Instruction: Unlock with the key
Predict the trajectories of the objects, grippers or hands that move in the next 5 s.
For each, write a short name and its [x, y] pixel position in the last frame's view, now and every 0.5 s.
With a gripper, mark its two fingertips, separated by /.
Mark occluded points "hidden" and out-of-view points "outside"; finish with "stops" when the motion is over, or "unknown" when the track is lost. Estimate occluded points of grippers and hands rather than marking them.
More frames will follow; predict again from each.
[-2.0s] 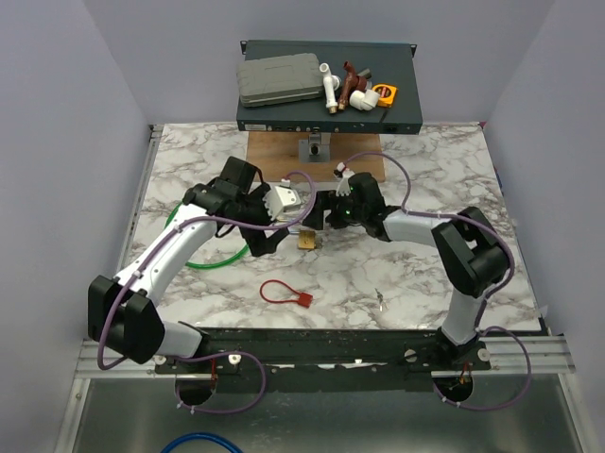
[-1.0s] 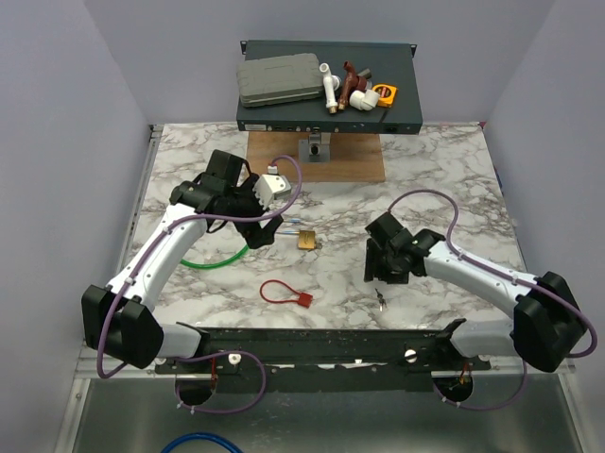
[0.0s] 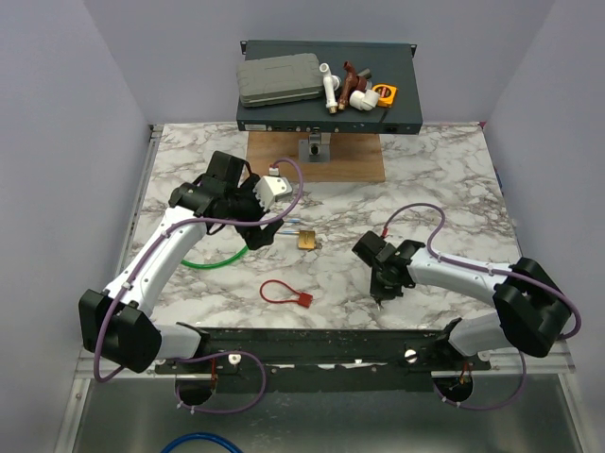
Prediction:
small silver keys: [380, 300] [358, 276] [339, 255] [331, 243] [325, 234] [322, 229] [320, 226] [317, 231] [309, 233] [296, 233] [296, 230]
robot's left gripper: [258, 212]/[273, 241] [260, 209]/[274, 238] [293, 207]/[301, 234] [310, 223]/[315, 239] [316, 223]/[319, 230] [318, 225]/[319, 228] [317, 224]/[318, 225] [315, 226]/[316, 227] [306, 231]/[306, 232] [292, 226]/[292, 227] [292, 225]/[292, 225]
robot's right gripper: [380, 296]/[381, 296] [364, 278]/[364, 278] [340, 251]/[341, 251] [332, 229]/[332, 229] [328, 228]/[328, 228] [327, 225]/[327, 225] [326, 223]/[327, 223] [322, 223]/[329, 221] [325, 212]/[337, 204] [316, 227]/[320, 213] [306, 228]/[305, 220]

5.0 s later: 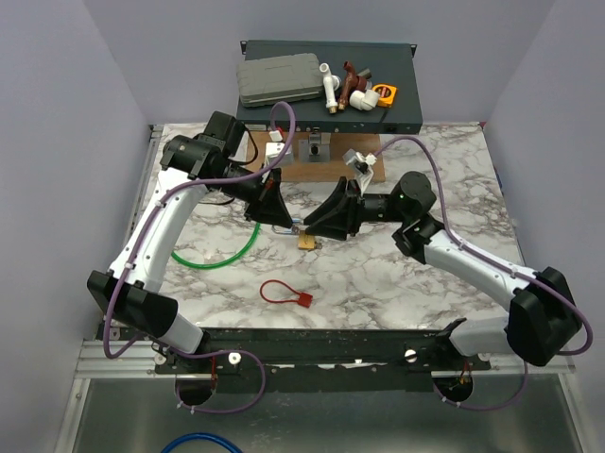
small silver keys: [296, 229] [298, 225] [299, 222] [301, 223] [302, 223] [302, 222] [301, 222] [300, 223] [298, 237] [294, 279] [294, 278]
robot's left gripper: [292, 223]/[292, 224] [296, 215]/[296, 215] [297, 213]/[297, 214] [297, 213]/[297, 213] [297, 211]/[298, 215] [297, 205]/[300, 219] [300, 212]/[300, 212] [299, 212]/[300, 213] [299, 212]/[299, 213] [294, 221]/[296, 226] [252, 210]/[265, 224]
robot's right gripper: [306, 228]/[304, 220] [301, 221]/[300, 216] [298, 218]/[297, 216] [297, 216]/[297, 216] [302, 216]/[302, 215] [301, 216]/[301, 216] [299, 215]/[299, 215] [299, 219]/[298, 215] [298, 216]/[296, 210] [301, 211]/[304, 204] [294, 275]/[303, 262]

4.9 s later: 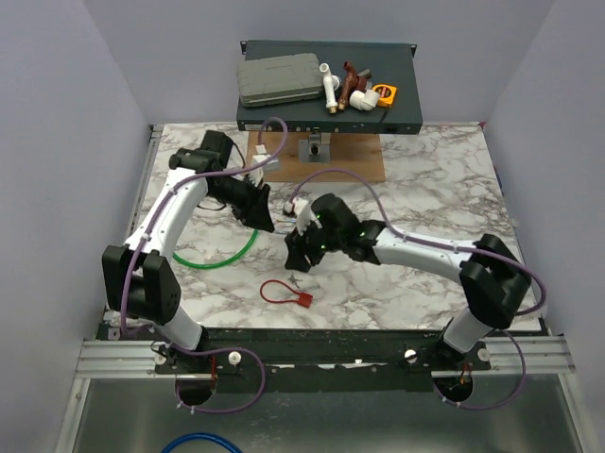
small silver keys: [294, 279] [294, 275] [295, 270] [297, 255] [283, 231] [278, 227] [280, 227] [280, 226] [278, 224] [277, 230] [279, 234]
robot's left gripper: [270, 223]/[274, 229] [250, 215]/[264, 229] [240, 209]/[255, 226] [236, 198]/[252, 219] [263, 208]/[272, 236] [277, 215]/[278, 242] [282, 221]/[280, 240] [281, 233]/[281, 234] [278, 231]/[278, 231] [273, 235]/[273, 236] [274, 240]/[274, 241]
robot's right gripper: [287, 263]/[296, 252] [291, 281]/[300, 267] [292, 278]/[297, 272] [299, 261]/[299, 261] [290, 228]/[290, 228] [283, 220]/[283, 220] [283, 222]/[283, 222] [284, 222]/[284, 221] [286, 224]/[286, 224] [290, 225]/[293, 220] [280, 226]/[284, 218]

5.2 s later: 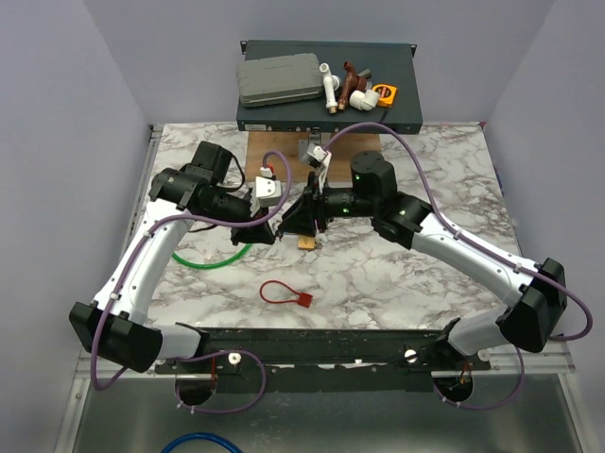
small silver keys: [279, 235] [281, 236] [286, 240] [287, 235] [288, 230] [289, 224] [292, 211] [292, 197] [294, 189] [291, 189] [289, 191]
robot's left gripper: [275, 240]/[275, 241] [276, 237]/[277, 238] [277, 234]/[278, 235] [279, 234]/[279, 235] [279, 237]/[279, 238] [277, 212]/[280, 246] [284, 206]/[281, 237] [277, 182]/[277, 212] [277, 211]/[280, 242] [287, 188]/[289, 228] [296, 192]/[296, 222]
robot's right gripper: [278, 227]/[282, 218] [279, 226]/[279, 226] [284, 234]/[284, 234] [288, 231]/[288, 231] [293, 225]/[293, 225] [293, 223]/[293, 223] [297, 200]/[297, 200] [290, 188]/[290, 188] [299, 179]/[299, 178] [295, 179]/[295, 178] [290, 179]/[290, 179]

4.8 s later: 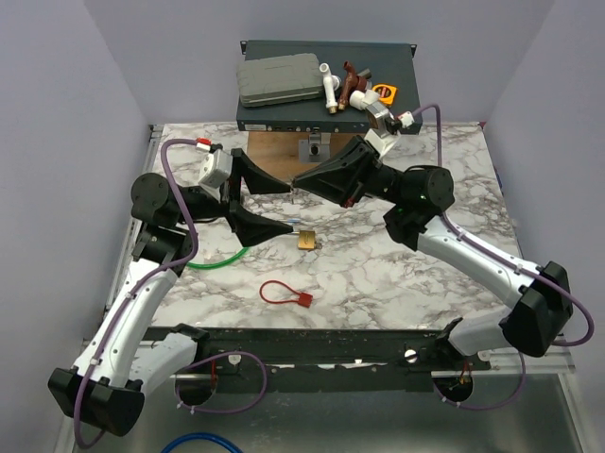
small silver keys: [291, 191] [286, 192] [286, 192] [282, 193] [278, 201] [278, 243] [280, 245] stops
robot's left gripper: [292, 187]/[294, 223] [296, 196]/[296, 214] [296, 199]/[296, 203] [292, 195]/[292, 196] [277, 207]/[277, 208] [268, 243]/[268, 244] [269, 249]/[269, 250] stops
robot's right gripper: [294, 179]/[294, 179] [286, 179]/[286, 179] [287, 179]/[287, 179] [287, 183]/[287, 182] [312, 188]/[312, 171] [311, 213]/[318, 196] [305, 241]/[310, 222] [289, 249]/[291, 228] [284, 244]/[286, 231] [280, 241]/[281, 235] [279, 238]/[279, 238]

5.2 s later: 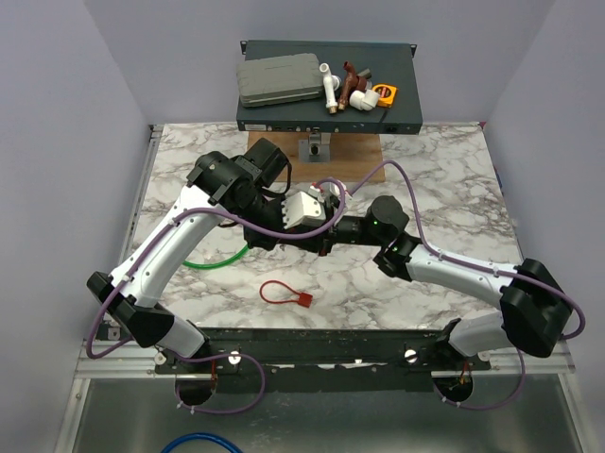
small silver keys: [283, 245] [282, 247] [281, 249] [281, 251] [283, 253] [283, 252] [283, 252] [284, 253] hidden [316, 232] [343, 215]
robot's left gripper: [273, 248]/[273, 249] [273, 249]/[273, 250] [271, 253]/[271, 253] [270, 253]/[270, 254] [272, 251]/[272, 252] [273, 251]/[273, 252] [273, 251]/[273, 252] [274, 250]/[274, 251] [272, 238]/[274, 254] [271, 236]/[272, 271] [298, 263]/[290, 296]
robot's right gripper: [279, 238]/[279, 238] [280, 240]/[280, 239] [279, 247]/[280, 231] [278, 249]/[278, 233] [284, 248]/[284, 244] [286, 248]/[286, 232] [279, 250]/[279, 236] [278, 244]/[278, 244] [289, 232]/[289, 231] [322, 226]/[322, 226] [360, 202]/[360, 202]

